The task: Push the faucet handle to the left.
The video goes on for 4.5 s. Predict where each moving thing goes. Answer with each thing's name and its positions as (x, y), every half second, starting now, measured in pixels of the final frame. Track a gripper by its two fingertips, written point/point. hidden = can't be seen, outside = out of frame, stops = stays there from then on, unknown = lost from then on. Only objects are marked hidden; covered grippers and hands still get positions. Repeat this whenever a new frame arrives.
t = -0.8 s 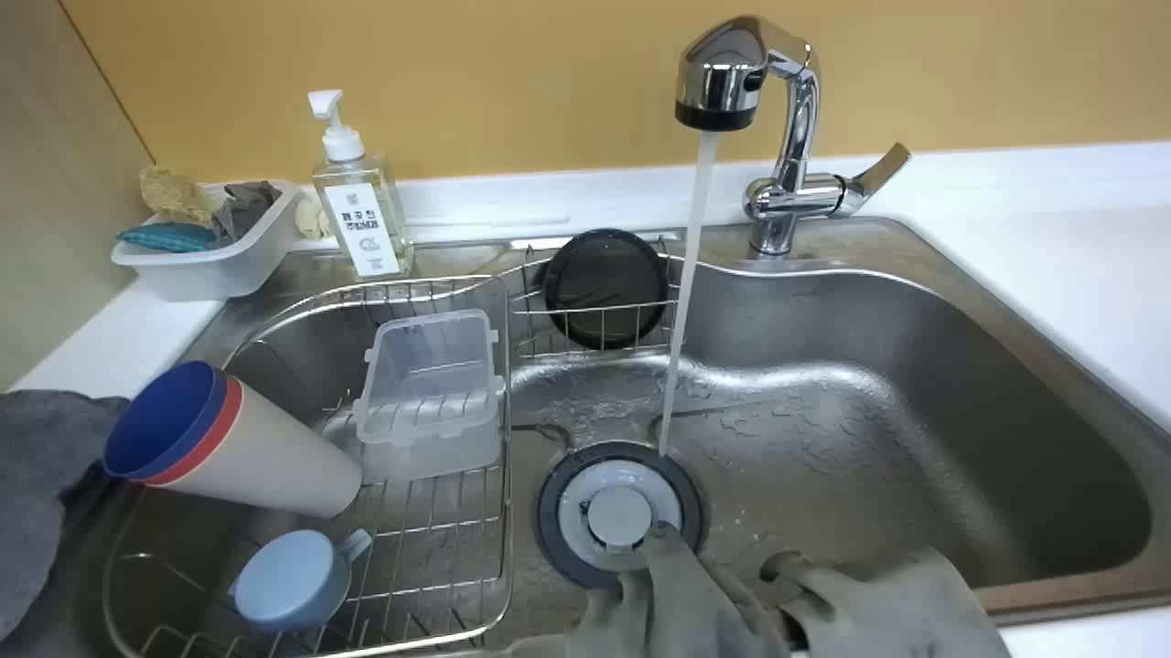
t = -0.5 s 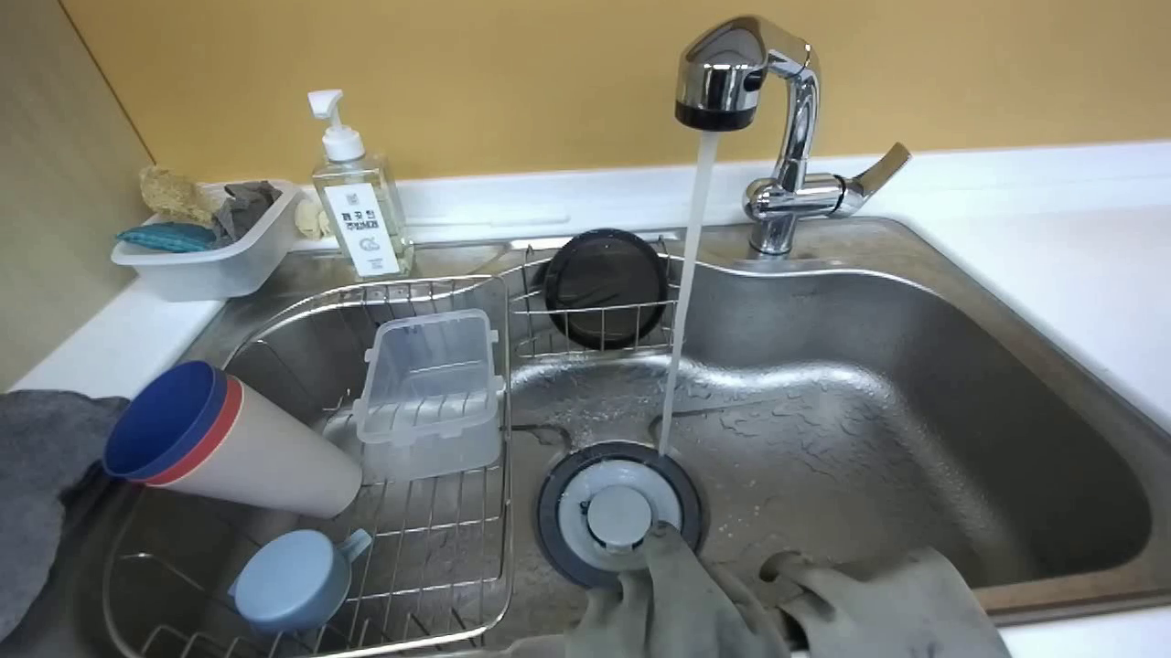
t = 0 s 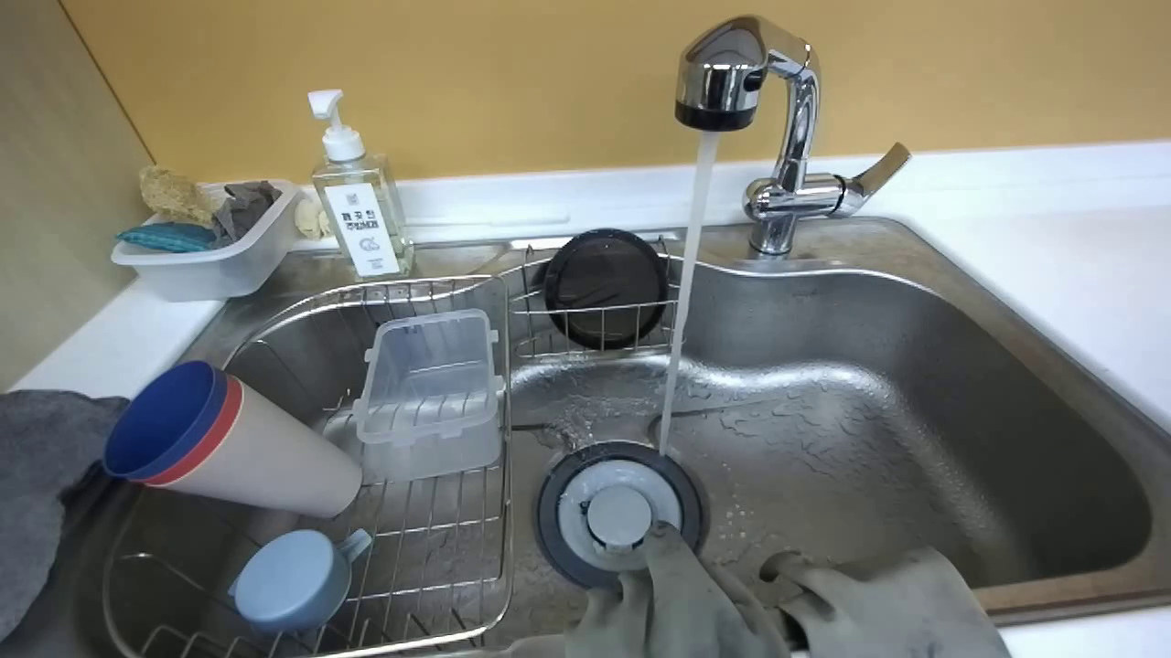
black robot gripper: outside outside (1158, 68)/(1169, 95) (1080, 121)/(1163, 141) (951, 154)/(1048, 170) (919, 159)/(1010, 175) (887, 165)/(971, 179) (860, 167)/(938, 179) (847, 156)/(921, 170) (833, 142)/(907, 159)

